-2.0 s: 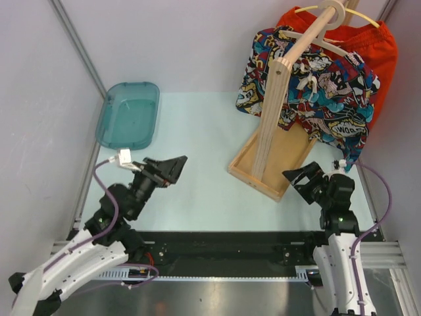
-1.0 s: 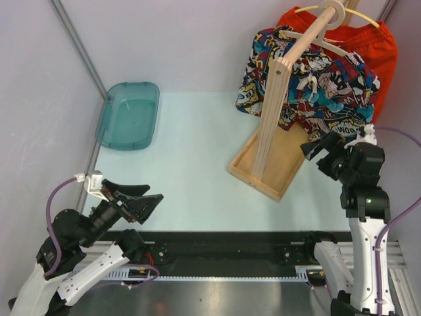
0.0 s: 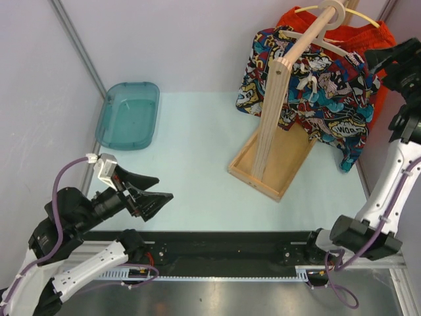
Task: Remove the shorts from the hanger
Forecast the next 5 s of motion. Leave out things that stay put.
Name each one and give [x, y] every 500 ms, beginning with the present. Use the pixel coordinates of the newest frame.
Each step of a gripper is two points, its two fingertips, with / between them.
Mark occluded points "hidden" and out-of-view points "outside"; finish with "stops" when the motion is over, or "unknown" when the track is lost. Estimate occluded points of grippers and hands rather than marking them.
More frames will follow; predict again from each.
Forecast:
colorful comic-print shorts: [310, 91] [310, 91] [310, 91] [310, 91] [306, 91] [295, 90] [289, 88] [291, 93] [295, 120] [283, 143] [274, 147]
beige hanger: [318, 50] [318, 50] [318, 50] [318, 50] [314, 48] [304, 44] [299, 43] [301, 45] [305, 72] [282, 103] [265, 108]
robot's left gripper: [160, 179]/[173, 193] [168, 185]/[180, 199] [172, 174]/[185, 186] [176, 171]/[191, 183] [175, 171]/[190, 182] [174, 172]/[188, 182] [174, 173]/[187, 183] [174, 174]/[187, 185] [174, 172]/[188, 181] [189, 153]/[207, 158] [217, 116]/[229, 120]
robot's right gripper: [368, 51]/[387, 63] [372, 51]/[388, 56] [344, 53]/[367, 47] [338, 57]/[358, 48] [328, 59]/[341, 50] [314, 57]/[319, 53] [312, 57]/[315, 56] [315, 60]/[317, 59] [317, 85]/[318, 85] [293, 114]/[294, 114] [276, 115]/[278, 115]

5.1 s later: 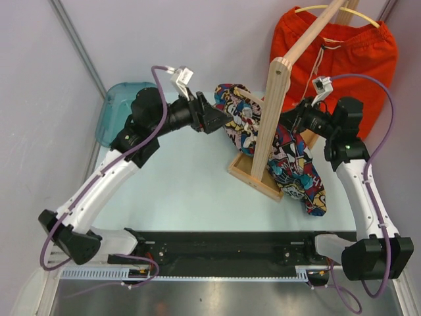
colorful comic-print shorts: [273, 147] [269, 150] [266, 153] [266, 153] [261, 150] [257, 144] [255, 142] [252, 142] [249, 136] [238, 143] [232, 148]
beige hanger: [262, 109] [253, 109] [248, 110] [246, 110] [239, 106] [235, 100] [234, 98] [231, 98] [221, 94] [216, 94] [215, 97]
robot's left gripper: [221, 112]/[232, 116] [236, 91]/[248, 95] [247, 90]/[259, 97] [251, 96]/[253, 97] [244, 93]/[247, 94] [240, 81]/[243, 82] [238, 79]/[241, 79] [234, 80]/[236, 80] [215, 77]/[217, 76] [205, 78]/[207, 77] [206, 78]/[209, 77]
robot's right gripper: [274, 116]/[275, 116] [263, 113]/[264, 113] [257, 114]/[258, 113] [254, 114]/[255, 113] [265, 114]/[282, 112] [284, 121]/[304, 125] [289, 127]/[301, 132] [293, 136]/[293, 136] [316, 132]/[316, 132] [299, 129]/[299, 129] [267, 126]/[279, 131]

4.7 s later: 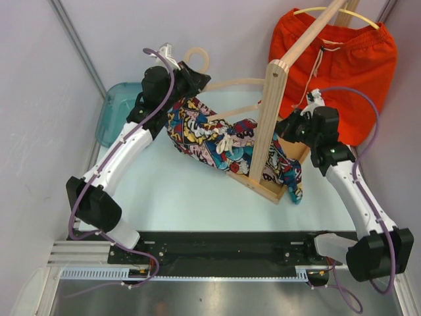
colorful comic-print shorts: [233, 146] [232, 149] [232, 151] [232, 152] [232, 153] [233, 153] [234, 153] [233, 153] [232, 153] [234, 157] [234, 160]
beige hanger: [214, 93] [216, 100] [219, 105] [224, 110] [228, 112] [233, 111] [238, 111] [245, 111] [275, 109] [311, 91] [320, 62]
robot's left gripper: [206, 77]/[208, 76] [212, 82]/[214, 82] [220, 85]/[223, 85] [227, 91]/[229, 92] [230, 93]/[232, 93] [215, 94]/[232, 98] [205, 111]/[223, 113] [211, 104]/[213, 104] [202, 104]/[202, 104] [190, 126]/[190, 126] [186, 142]/[186, 142]
robot's right gripper: [273, 126]/[273, 126] [274, 127]/[290, 131] [275, 123]/[290, 124] [264, 121]/[276, 120] [265, 125]/[266, 125] [270, 125]/[270, 125] [272, 125]/[272, 125] [275, 126]/[275, 126] [304, 127]/[304, 127] [330, 122]/[330, 122] [352, 83]/[352, 83]

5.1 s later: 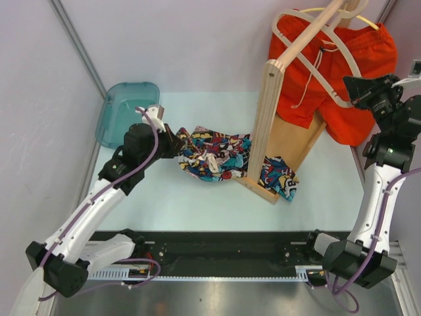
colorful comic-print shorts: [234, 160] [228, 157] [189, 148] [197, 168] [198, 175] [197, 176] [196, 174] [178, 134] [137, 85] [119, 72] [127, 90]
beige hanger: [320, 53] [304, 55] [312, 50] [325, 52] [320, 49] [318, 48] [317, 48] [317, 49] [323, 51] [320, 51] [324, 53]
robot's left gripper: [184, 141]/[184, 141] [165, 129]/[165, 129] [140, 104]/[140, 104] [208, 140]/[209, 140] [194, 168]/[215, 177] [199, 183]/[218, 194] [209, 186]/[209, 186] [173, 130]/[173, 130] [125, 50]/[125, 50] [107, 37]/[107, 37] [120, 63]/[120, 63]
robot's right gripper: [346, 77]/[346, 77] [335, 78]/[335, 78] [316, 90]/[329, 99] [318, 125]/[335, 139] [297, 157]/[314, 169] [292, 158]/[308, 169] [284, 161]/[301, 171] [277, 164]/[294, 173] [274, 168]/[292, 176] [281, 170]/[298, 180] [285, 170]/[302, 181]

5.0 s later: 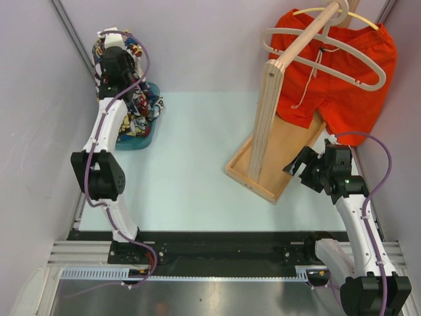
colorful comic-print shorts: [126, 88] [134, 110] [132, 115] stops
beige hanger: [324, 53] [320, 51] [326, 53] [320, 52] [326, 53] [322, 52] [321, 52] [324, 52] [322, 51] [316, 51] [312, 50]
orange drawstring shorts: [334, 75] [334, 75] [334, 75] [334, 75] [334, 75] [334, 75] [334, 75] [334, 75] [324, 73] [309, 70] [295, 65]
thin yellow hanger: [337, 14] [337, 14] [337, 14] [337, 14] [337, 14] [337, 14] [337, 14] [337, 14] [332, 12] [326, 10] [323, 8]
robot's left gripper: [119, 61]/[119, 61] [131, 96]/[131, 96] [125, 112]/[140, 101] [150, 117]/[169, 106] [191, 185]/[208, 188] [192, 188]/[206, 197] [193, 180]/[206, 194] [195, 182]/[209, 195] [195, 178]/[211, 190] [197, 177]/[213, 188] [197, 176]/[213, 187]
robot's right gripper: [285, 169]/[302, 181] [285, 170]/[302, 181] [284, 172]/[301, 182] [286, 170]/[303, 181] [299, 162]/[315, 175] [356, 123]/[366, 142] [385, 70]/[396, 86] [386, 18]/[407, 28] [370, 31]/[393, 34] [351, 38]/[378, 33] [350, 36]/[356, 34]

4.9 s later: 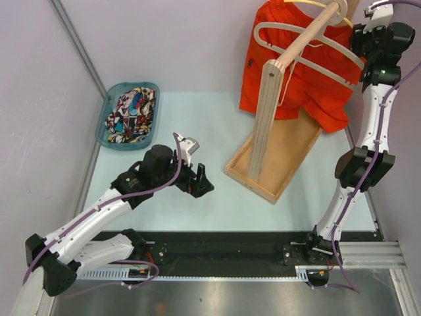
beige hanger: [312, 50] [309, 51] [310, 51] [314, 52] [320, 57] [314, 58] [330, 52] [322, 48] [313, 49] [314, 53] [317, 53]
orange drawstring shorts: [299, 67] [282, 61] [287, 63] [298, 69] [310, 88] [299, 116] [279, 140] [263, 145] [251, 144] [242, 144] [238, 146]
thin yellow hanger: [320, 8] [329, 7] [343, 12] [357, 23] [362, 54] [335, 90] [300, 126] [274, 129] [254, 120] [241, 113] [236, 112]
robot's left gripper: [197, 176]/[213, 187] [197, 176]/[213, 187] [198, 177]/[214, 187] [198, 177]/[214, 188] [200, 176]/[215, 188] [202, 175]/[216, 186] [202, 171]/[216, 179] [201, 140]/[216, 143] [201, 111]/[219, 116] [219, 113]/[232, 109] [229, 112]/[237, 98]
robot's right gripper: [350, 37]/[361, 34] [343, 40]/[343, 40] [353, 42]/[353, 42] [366, 69]/[366, 69] [360, 98]/[361, 98] [335, 132]/[335, 132] [305, 166]/[305, 166] [288, 168]/[288, 168] [280, 151]/[280, 151] [277, 132]/[277, 132] [272, 133]/[272, 133]

